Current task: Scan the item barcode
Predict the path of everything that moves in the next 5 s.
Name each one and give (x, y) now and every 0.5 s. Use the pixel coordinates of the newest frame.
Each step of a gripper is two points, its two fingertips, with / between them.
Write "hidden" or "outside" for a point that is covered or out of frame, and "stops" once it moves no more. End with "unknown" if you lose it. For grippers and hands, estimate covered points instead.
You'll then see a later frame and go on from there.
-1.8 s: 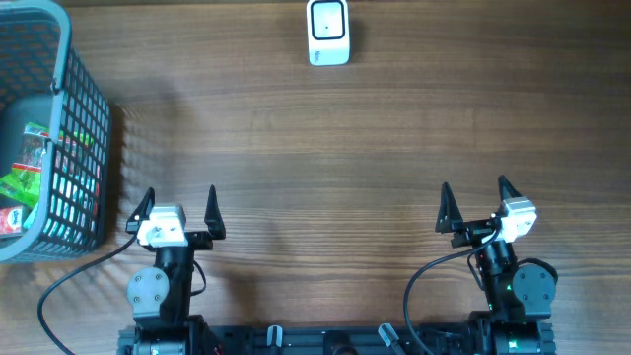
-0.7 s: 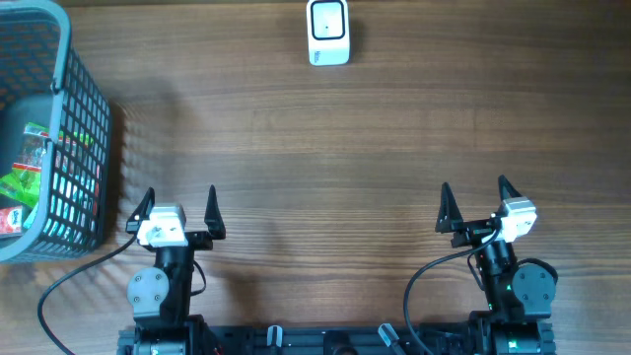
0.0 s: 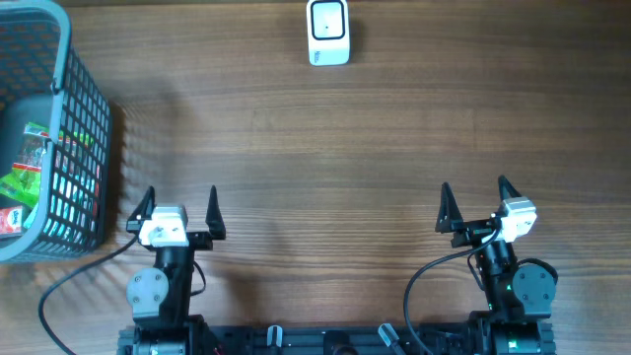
teal wipes packet: (53, 203) hidden (53, 203) (53, 203) (53, 203) (57, 200) (128, 180) (217, 157) (304, 148) (368, 185) (360, 185)
left gripper: (152, 186)/(214, 185) (30, 99)/(163, 103) outside outside (28, 170)/(36, 202) (39, 183)/(44, 204) (109, 171)/(112, 187) (193, 154)/(196, 166) (278, 146)/(279, 155) (348, 169)/(345, 177) (344, 170)/(339, 181)

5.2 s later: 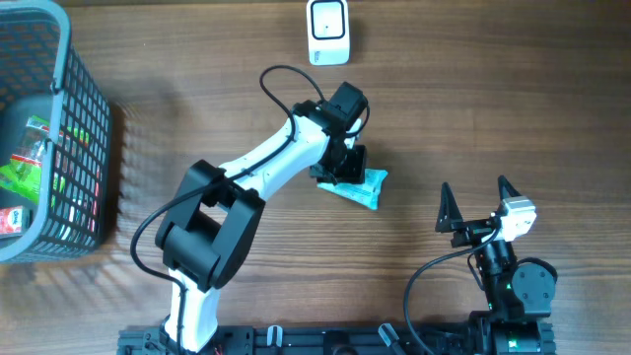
teal wipes packet: (355, 185) (340, 181) (344, 186) (342, 185) (344, 182) (358, 178) (358, 179) (357, 181) (363, 183) (372, 188) (376, 190)
left gripper: (343, 172)/(338, 183) (330, 161)/(325, 169) (336, 164)/(330, 174) (338, 174)/(332, 190) (331, 175)/(324, 193) (338, 190)/(330, 207) (335, 183)/(326, 199) (335, 177)/(326, 193) (341, 177)/(331, 194) (349, 180)/(338, 197) (350, 176)/(338, 193)

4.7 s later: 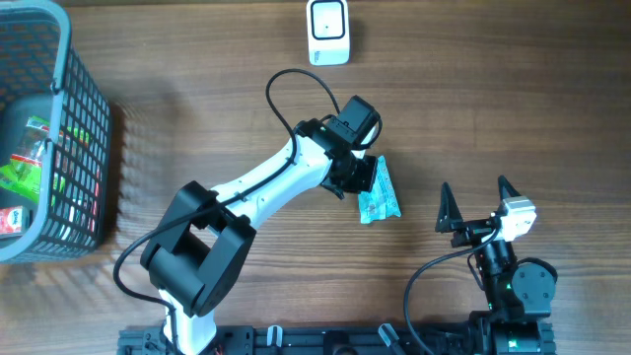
teal wipes packet: (377, 190) (376, 190) (372, 186) (369, 181) (371, 178) (376, 178) stops
left gripper: (352, 181)/(341, 198) (349, 171)/(336, 188) (350, 165)/(338, 182) (353, 160)/(341, 177) (357, 157)/(345, 174) (361, 157)/(349, 174) (362, 156)/(349, 173) (366, 154)/(350, 172) (335, 143)/(321, 165) (305, 140)/(295, 161) (302, 142)/(292, 162)
right gripper: (446, 182)/(502, 176) (440, 190)/(493, 184) (421, 192)/(461, 181) (399, 192)/(425, 175) (386, 195)/(405, 177) (384, 197)/(402, 183) (384, 195)/(402, 183) (381, 191)/(398, 180) (388, 191)/(397, 176) (364, 204)/(373, 183) (359, 200)/(370, 179)

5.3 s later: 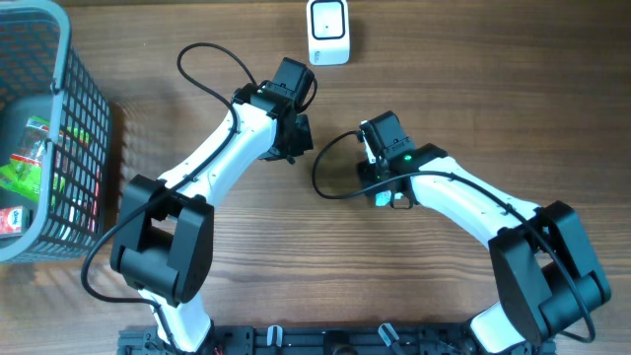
teal wipes packet: (383, 177) (404, 173) (410, 172) stops
green snack bag: (40, 161) (40, 161) (40, 161) (40, 161) (40, 161) (104, 119) (173, 74) (298, 167) (297, 179) (293, 184) (303, 184)
left gripper: (302, 142)/(292, 163) (300, 145)/(290, 166) (251, 113)/(245, 140) (29, 110)/(31, 143) (40, 134)/(42, 157) (107, 109)/(108, 127) (177, 81)/(177, 95) (311, 167)/(305, 182) (303, 173)/(296, 190) (288, 177)/(280, 193) (295, 176)/(286, 193)
right gripper: (371, 190)/(381, 172) (403, 174)/(407, 151) (430, 161)/(432, 131) (429, 157)/(432, 126) stops

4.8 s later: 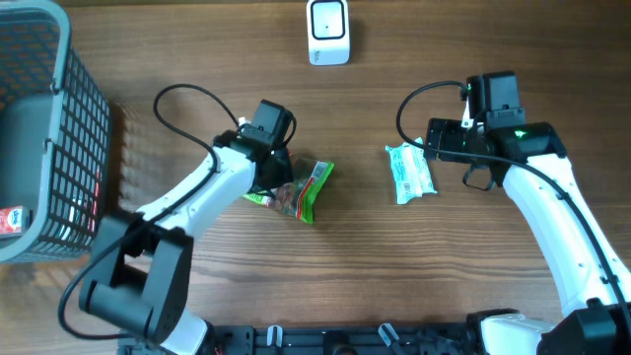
green snack bag: (291, 186) (328, 179) (328, 179) (350, 180) (363, 180) stops
left gripper: (277, 179)/(269, 195) (330, 170)/(318, 188) (290, 182)/(281, 202) (301, 166)/(290, 187) (238, 92)/(230, 120) (47, 91)/(46, 121) (45, 147)/(47, 177) (44, 195)/(48, 223) (47, 205)/(51, 229) stops

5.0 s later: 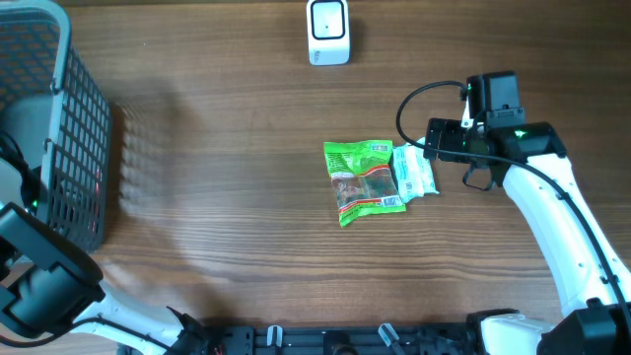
small dark green box with white label: hidden hidden (49, 198) (49, 198) (49, 198) hidden (45, 123) (217, 149) (256, 177) (263, 182) (263, 182)
left gripper: (46, 200)/(50, 225) (43, 192)/(47, 219) (14, 158)/(12, 192) (32, 170)/(34, 205) (42, 189)/(49, 207) outside (43, 116)/(45, 131) (225, 146)/(211, 154) (267, 173)/(249, 182) (266, 124)/(250, 148) outside

